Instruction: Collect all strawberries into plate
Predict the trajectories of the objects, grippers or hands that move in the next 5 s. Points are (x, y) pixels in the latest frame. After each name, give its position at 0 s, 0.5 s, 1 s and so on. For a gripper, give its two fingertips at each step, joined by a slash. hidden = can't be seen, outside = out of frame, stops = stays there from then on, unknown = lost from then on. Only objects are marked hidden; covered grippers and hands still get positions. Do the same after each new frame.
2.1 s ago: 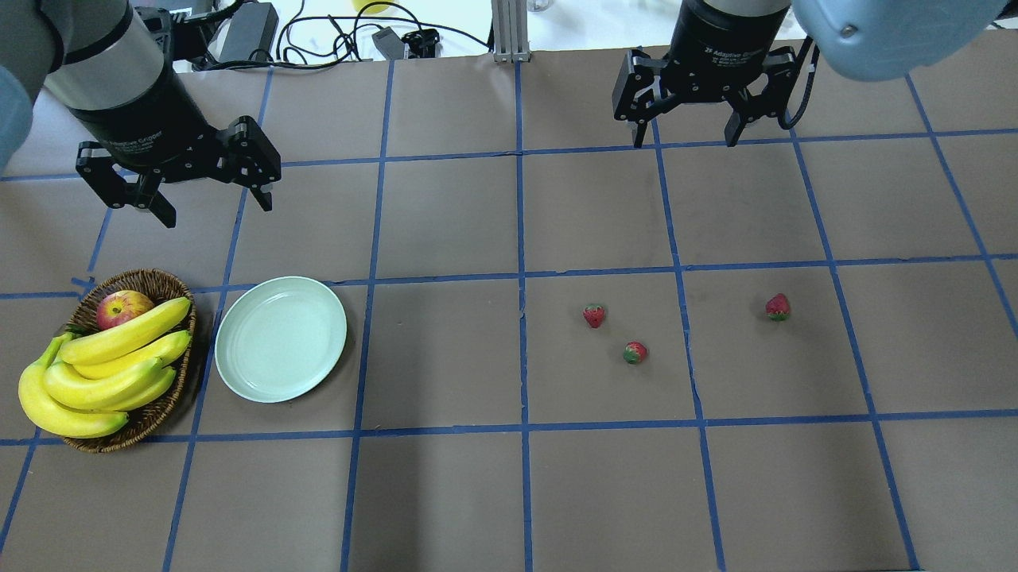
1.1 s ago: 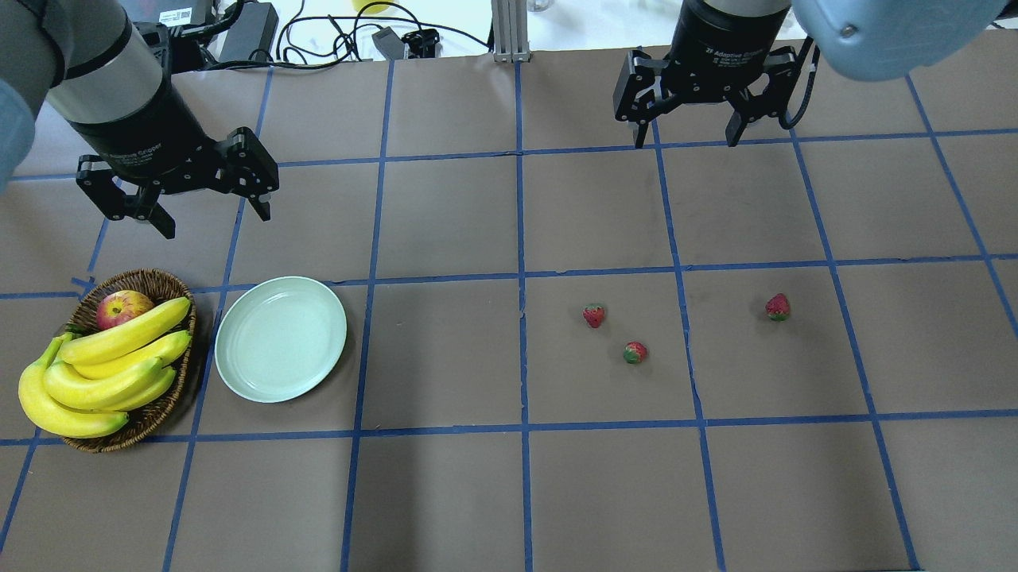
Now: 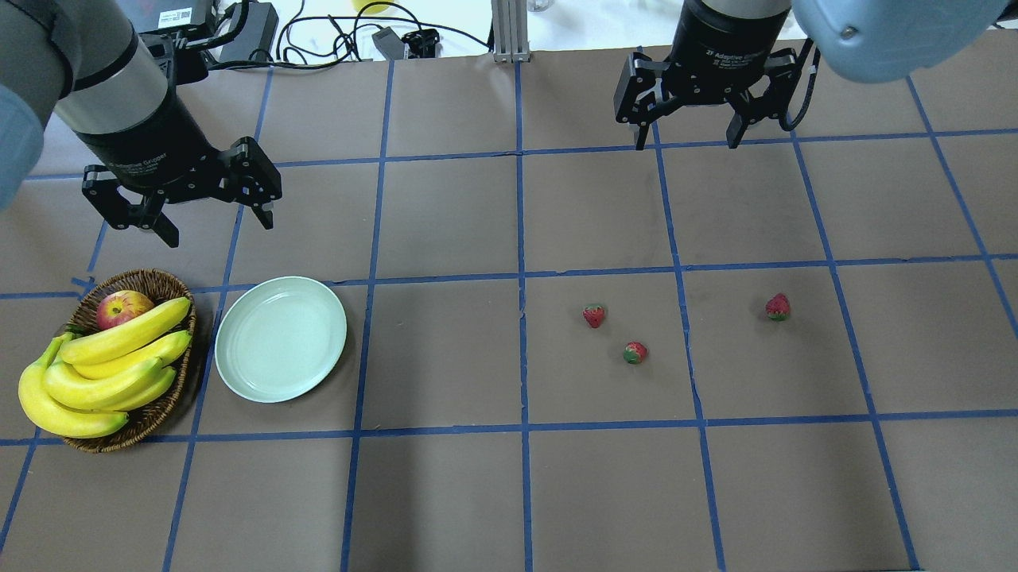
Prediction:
red strawberry: (595, 316) (595, 316) (595, 316) (595, 316) (595, 316) (595, 316) (595, 316) (595, 316) (595, 316) (585, 317) (519, 320)
robot's left gripper: (181, 239)/(267, 221) (182, 239)/(268, 222) (181, 236)/(266, 220) (185, 227)/(268, 211) (188, 223)/(271, 207) (191, 219)/(273, 203) (193, 217)/(274, 201) (188, 216)/(271, 199) (180, 213)/(266, 195) (191, 215)/(275, 196) (192, 216)/(276, 197)
robot's right gripper: (642, 143)/(727, 142) (642, 143)/(727, 142) (641, 143)/(726, 142) (641, 144)/(726, 143) (639, 146)/(723, 145) (625, 188)/(700, 187) (592, 264)/(655, 262) (568, 301)/(622, 298) (574, 312)/(612, 311) (559, 309)/(579, 311) (473, 319)/(492, 326)

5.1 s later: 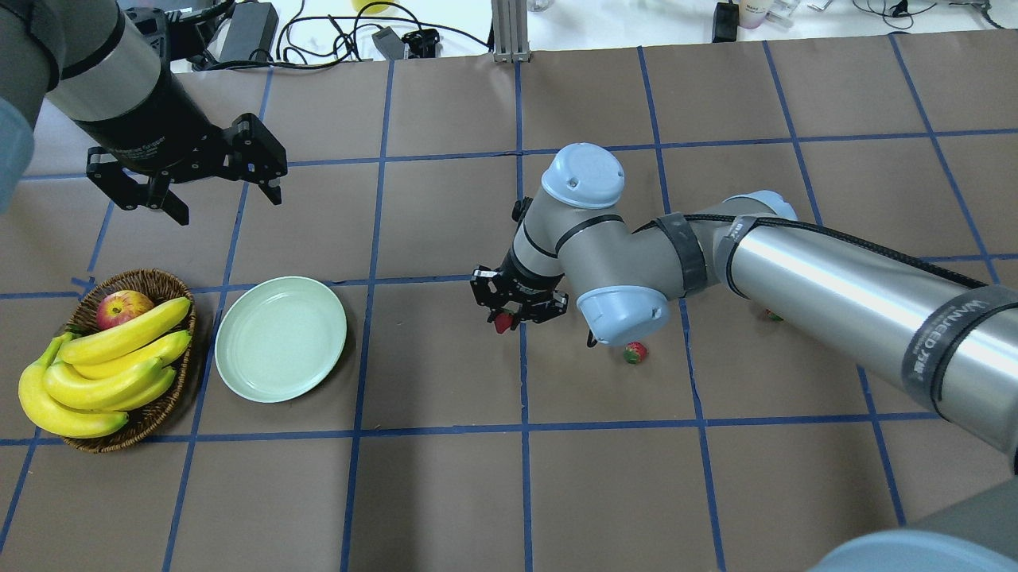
red strawberry: (503, 321) (441, 331) stops
red strawberry: (635, 353) (635, 353) (635, 353) (635, 353) (635, 353) (624, 347) (575, 328) (487, 318) (474, 321) (491, 317) (504, 313)
robot's right gripper: (457, 322)/(476, 330) (428, 316)/(458, 327) (493, 285)/(551, 293) (611, 304)/(670, 308) (617, 342)/(670, 347) (621, 351)/(647, 353) (562, 323)/(583, 327) (479, 316)/(500, 320) (466, 304)/(517, 311) (591, 254)/(652, 253) (722, 268)/(781, 263)

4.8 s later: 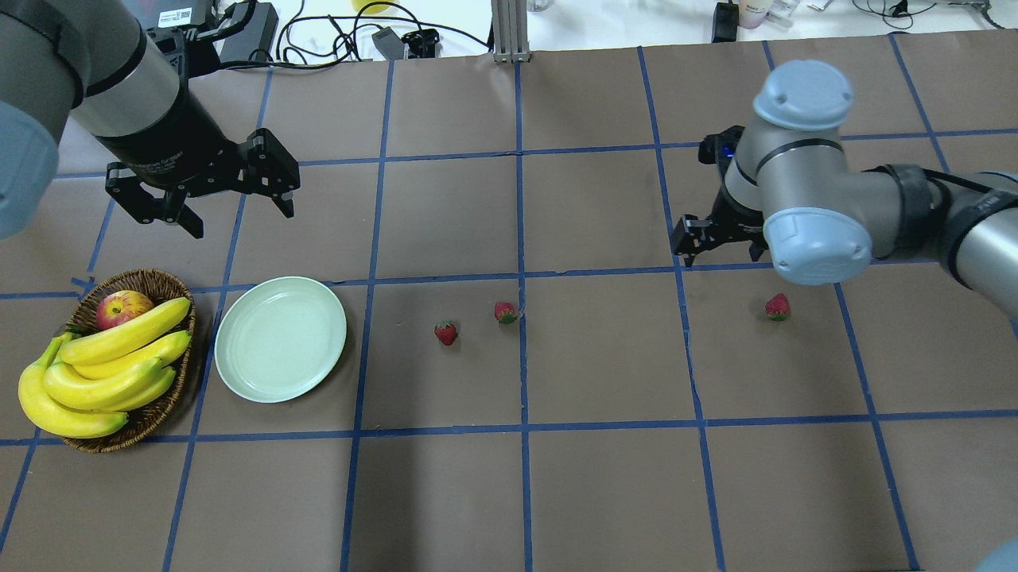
red strawberry: (778, 307) (778, 307) (778, 307) (777, 307) (761, 302) (693, 294) (594, 288) (496, 286) (470, 305) (466, 313) (465, 314)
robot's right gripper: (688, 258)/(749, 254) (746, 299)/(799, 295) (746, 306)/(793, 301) (760, 297)/(781, 294) (760, 295)/(774, 293) (681, 278)/(695, 277) (536, 265)/(549, 268) (465, 280)/(478, 283) (450, 283)/(490, 291) (526, 221)/(590, 226) (678, 154)/(759, 153)

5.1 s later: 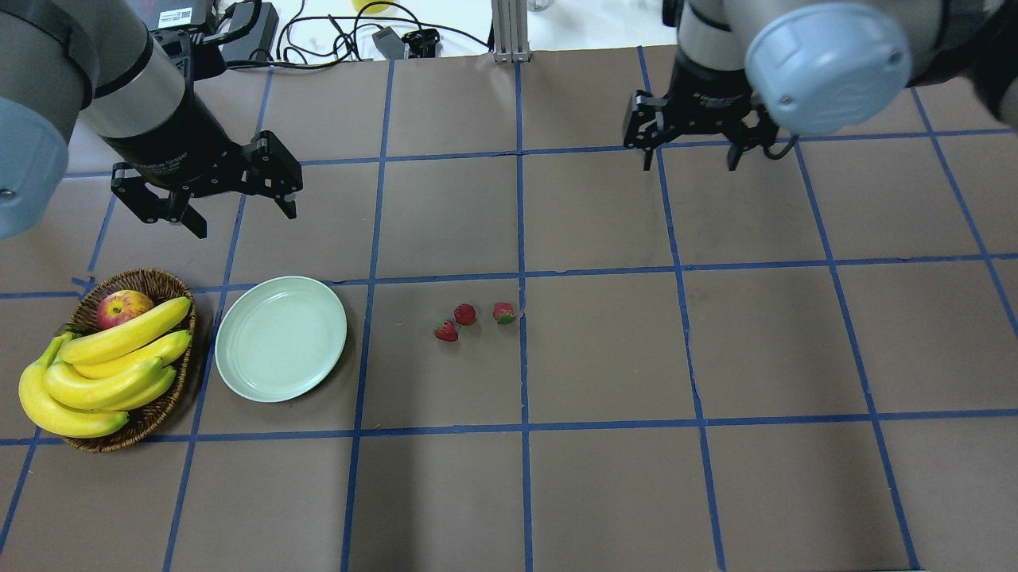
red strawberry: (464, 315) (464, 315) (464, 315) (464, 315) (464, 315) (464, 315) (464, 315) (463, 300) (461, 277) (413, 267) (302, 273)
robot's left gripper: (209, 228)/(290, 209) (224, 227)/(302, 209) (279, 229)/(351, 217) (352, 255)/(412, 253) (399, 270)/(449, 278) (433, 283)/(478, 297) (445, 301)/(486, 317) (457, 309)/(479, 318) (460, 275)/(475, 282) (366, 200)/(383, 207) (253, 238)/(271, 240)
robot's right gripper: (699, 145)/(784, 143) (717, 117)/(809, 109) (681, 117)/(770, 106) (674, 112)/(761, 100) (675, 112)/(761, 99) (676, 116)/(762, 103) (669, 123)/(754, 110) (668, 122)/(754, 109) (656, 122)/(742, 110) (641, 114)/(725, 105) (638, 97)/(722, 90)

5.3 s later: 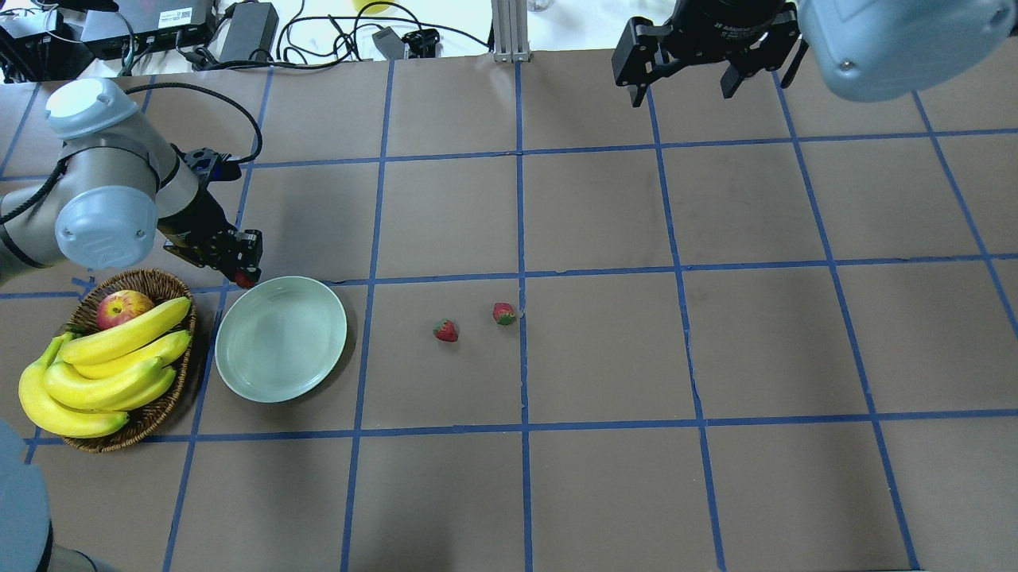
red strawberry: (445, 332) (445, 332) (445, 332) (445, 332) (445, 332) (445, 332) (445, 332) (445, 332) (445, 332) (440, 315) (324, 275)
red strawberry: (245, 276) (246, 304) (263, 302) (265, 302) (266, 302) hidden hidden hidden hidden (266, 302) (266, 302)
robot's left gripper: (238, 273)/(256, 273) (239, 302)/(258, 299) (226, 316)/(268, 306) (240, 291)/(296, 273) (319, 285)/(375, 264) (388, 315)/(439, 287) (404, 335)/(452, 303) (419, 347)/(465, 315) (435, 345)/(459, 329) (419, 297)/(435, 287) (313, 265)/(332, 257)
robot's right gripper: (638, 98)/(721, 90) (638, 94)/(721, 88) (638, 96)/(721, 89) (638, 101)/(720, 94) (636, 100)/(718, 93) (637, 106)/(718, 99) (638, 120)/(718, 113) (638, 126)/(718, 119) stops

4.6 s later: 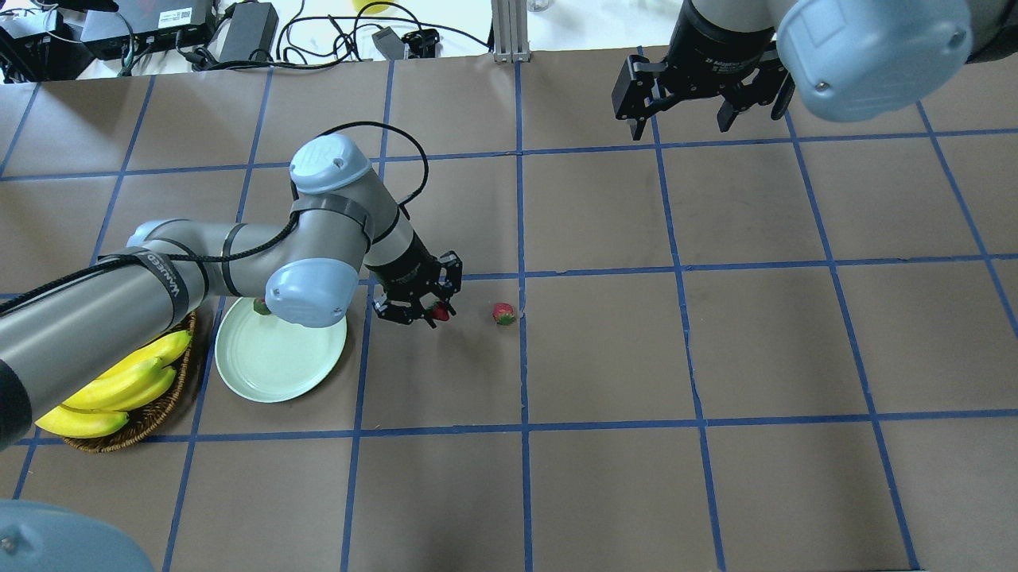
red strawberry: (439, 311) (307, 270) (273, 303) (287, 328) stops
robot's left gripper: (410, 287)/(427, 276) (299, 269)/(319, 262) (263, 317)/(283, 312) (253, 329)/(286, 321) (265, 293)/(322, 275) (367, 273)/(422, 249) (441, 288)/(491, 259) (471, 307)/(520, 280) (476, 314)/(523, 289) (492, 315)/(520, 300) (496, 309)/(513, 300)

